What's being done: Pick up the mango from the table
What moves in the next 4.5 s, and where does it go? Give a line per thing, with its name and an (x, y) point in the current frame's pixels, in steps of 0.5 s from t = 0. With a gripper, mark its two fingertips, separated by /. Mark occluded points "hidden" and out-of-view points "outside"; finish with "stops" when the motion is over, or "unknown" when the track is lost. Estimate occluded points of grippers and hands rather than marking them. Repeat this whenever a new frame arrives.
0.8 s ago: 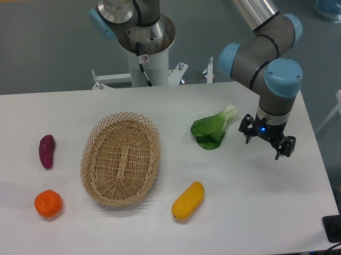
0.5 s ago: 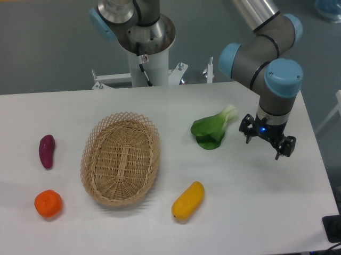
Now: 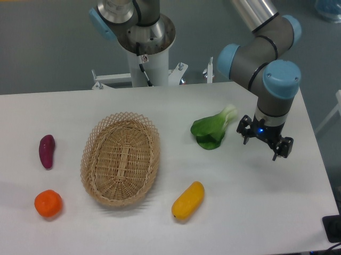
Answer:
yellow mango: (188, 201) (188, 201) (188, 201) (188, 201) (188, 201) (187, 201) (190, 200) (202, 197) (219, 178) (231, 164)
gripper: (274, 157)/(248, 143) (257, 165)/(230, 151) (223, 179)/(197, 164) (208, 202)/(182, 187) (199, 205)/(174, 190) (195, 209)/(171, 195) (191, 205)/(182, 200) (206, 203)/(196, 198) (226, 181)/(215, 176) (236, 169)/(226, 163)

